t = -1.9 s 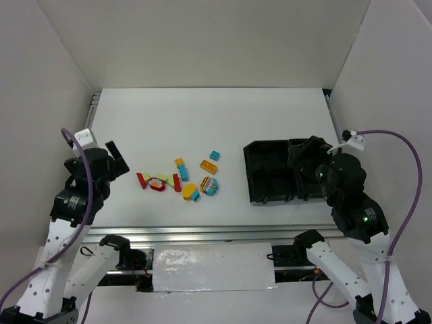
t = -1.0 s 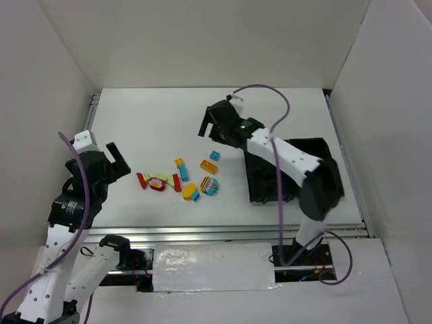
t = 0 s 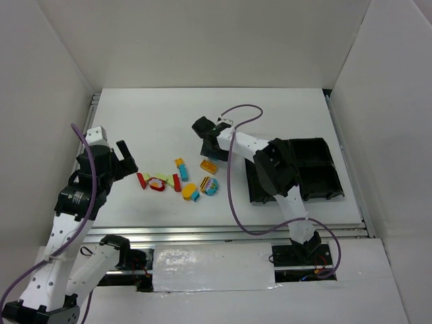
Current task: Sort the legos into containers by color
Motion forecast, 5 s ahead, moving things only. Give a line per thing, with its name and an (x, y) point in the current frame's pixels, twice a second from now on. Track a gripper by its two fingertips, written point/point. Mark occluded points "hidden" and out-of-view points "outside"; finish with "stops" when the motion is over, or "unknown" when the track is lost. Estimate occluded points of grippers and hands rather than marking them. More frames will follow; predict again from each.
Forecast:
small teal square brick: (214, 157) hidden hidden (274, 161) hidden (274, 161) (274, 161) (274, 161) hidden hidden hidden
teal oval brick with printed picture: (212, 187) (212, 187) (212, 187) (212, 187) (212, 187) (212, 187) (211, 186) (212, 189) hidden (221, 161) hidden
yellow brick with black stripes: (205, 184) (205, 184) (205, 184) (205, 184) (205, 184) (205, 184) (204, 184) (206, 187) hidden (215, 158) (211, 159)
robot's left gripper: (107, 167)/(133, 158) (109, 167)/(134, 159) (110, 167)/(135, 159) (111, 167)/(136, 158) (111, 167)/(136, 159) (111, 167)/(136, 159) (111, 167)/(136, 159) (111, 167)/(136, 159) (134, 165)/(156, 159) (182, 170)/(193, 171) (205, 167)/(214, 170)
robot's right gripper: (211, 155)/(225, 159) (214, 148)/(222, 150) (261, 138)/(269, 141) (264, 143)/(286, 150) (222, 154)/(246, 157) (197, 181)/(220, 184) (199, 180)/(219, 184) (205, 182)/(220, 185) (211, 167)/(228, 169) (220, 150)/(238, 157) (211, 146)/(229, 154)

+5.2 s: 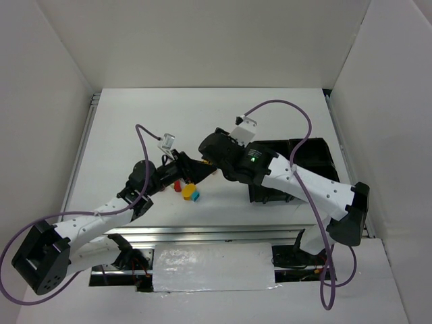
teal oval brick with printed picture: hidden hidden (215, 167) (217, 176) (216, 185) (219, 182) (228, 166) (265, 143) (271, 153) hidden hidden
yellow brick with black stripes: (208, 160) hidden (207, 162) (210, 168) (211, 175) (208, 171) (197, 154) (192, 150) (198, 157) (205, 165) (208, 171)
robot's left gripper: (207, 163)/(215, 166) (208, 161)/(213, 162) (207, 165)/(211, 167) (210, 172)/(212, 177) (210, 178)/(211, 185) (207, 177)/(210, 183) (197, 156)/(201, 160) (189, 154)/(195, 157) (196, 161)/(201, 164) (207, 171)/(208, 176) (209, 176)/(209, 182)
robot's right gripper: (209, 149)/(227, 156) (205, 152)/(223, 159) (215, 150)/(235, 158) (221, 179)/(228, 168) (218, 179)/(218, 175) (218, 183)/(218, 176) (225, 177)/(227, 173) (268, 142)/(276, 145) (262, 138)/(283, 147) (219, 171)/(222, 160) (209, 175)/(209, 168)

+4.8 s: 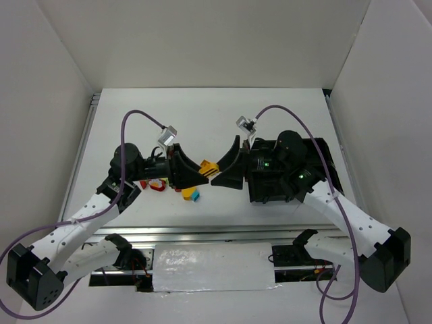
yellow brick with black stripes: (209, 170) (207, 171) (297, 148) (307, 157) hidden (305, 159) stops
long yellow rectangular brick: (209, 167) (209, 167) (209, 167) (209, 167) (209, 167) (209, 167) (209, 167) (236, 163) (276, 158) (299, 153) (297, 153)
robot's left gripper: (208, 174)/(208, 180) (208, 172)/(210, 184) (175, 163)/(194, 161) (166, 170)/(188, 169) (143, 168)/(168, 167) (129, 171)/(155, 171) (133, 172)/(159, 173) (133, 172)/(159, 173) (133, 171)/(158, 172) (133, 171)/(159, 172) (105, 174)/(132, 166)
robot's right gripper: (211, 180)/(211, 168) (208, 171)/(210, 166) (297, 138)/(304, 143) (307, 134)/(323, 149) (238, 131)/(261, 139) (201, 164)/(219, 154) (205, 170)/(213, 164) (219, 162)/(226, 159) (309, 137)/(315, 143) (303, 132)/(320, 148) (203, 168)/(226, 167)

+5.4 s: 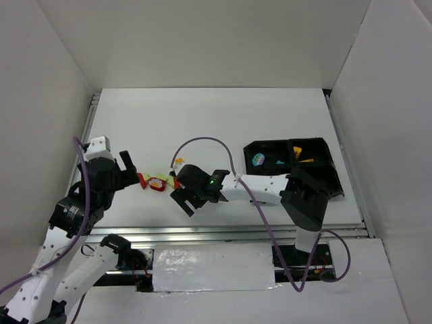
yellow oval brick: hidden (189, 191) (187, 191) (191, 189) (192, 188) (192, 187) (188, 177) (182, 165) (184, 171) (194, 179) (198, 182)
small teal square brick: hidden hidden hidden hidden hidden (197, 195) (201, 193) hidden hidden (272, 157) hidden
robot's left gripper: (108, 173)/(135, 166) (113, 171)/(139, 165) (114, 171)/(141, 165) (138, 173)/(160, 169) (181, 184)/(192, 178) (193, 189)/(198, 186) (186, 181)/(193, 179) (175, 166)/(183, 164) (178, 169)/(186, 170) (193, 178)/(197, 182) (201, 180)/(201, 186)
robot's right gripper: (187, 209)/(202, 194) (192, 201)/(203, 189) (191, 200)/(197, 194) (200, 202)/(206, 195) (197, 201)/(203, 194) (196, 198)/(201, 191) (193, 197)/(198, 190) (229, 159)/(238, 158) (263, 147)/(281, 152) (235, 141)/(254, 147) (205, 187)/(208, 182)

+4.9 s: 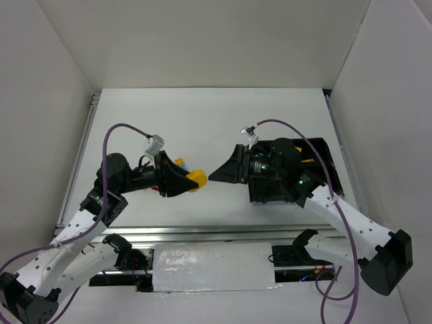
yellow oval brick: (196, 180) (202, 185) (207, 181) (306, 139) (308, 145) (311, 151) (311, 151) (311, 151) (311, 151) (311, 151) hidden
robot's left gripper: (196, 178)/(198, 184) (203, 183)/(202, 189) (201, 170)/(208, 178) (143, 166)/(167, 163) (139, 173)/(164, 172) (124, 175)/(149, 169) (114, 176)/(140, 168) (116, 176)/(142, 169) stops
robot's right gripper: (209, 176)/(216, 177) (205, 186)/(205, 180) (207, 178)/(209, 173) (306, 132)/(313, 138) (307, 134)/(325, 148) (241, 129)/(264, 135) (182, 169)/(196, 166) (181, 174)/(192, 171) (184, 175)/(192, 173) (240, 146)/(248, 147) (268, 144)/(277, 147)

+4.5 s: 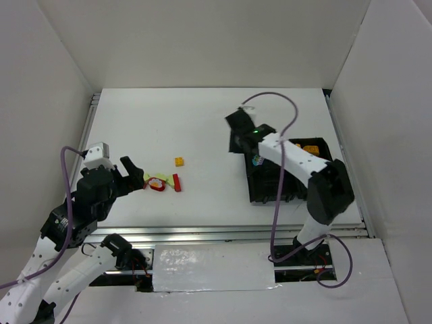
small yellow square brick: (179, 161) (179, 161) (179, 161) (179, 161) (179, 161) (180, 162) hidden (215, 177) (221, 184) (222, 181) (251, 164)
robot's left gripper: (118, 176)/(143, 169) (119, 176)/(144, 169) (125, 175)/(150, 168) (164, 159)/(185, 155) (170, 160)/(186, 158) (176, 162)/(185, 161) (203, 160)/(209, 166) (219, 175)/(223, 186) (222, 178)/(226, 189) (214, 163)/(227, 186) (194, 153)/(216, 166)
robot's right gripper: (234, 148)/(242, 149) (268, 144)/(277, 146) (259, 142)/(282, 147) (248, 154)/(270, 157) (243, 161)/(265, 163) (242, 160)/(264, 162) (239, 153)/(257, 158) (214, 178)/(227, 179) (217, 179)/(222, 180) (215, 181)/(219, 180) (268, 147)/(273, 150)

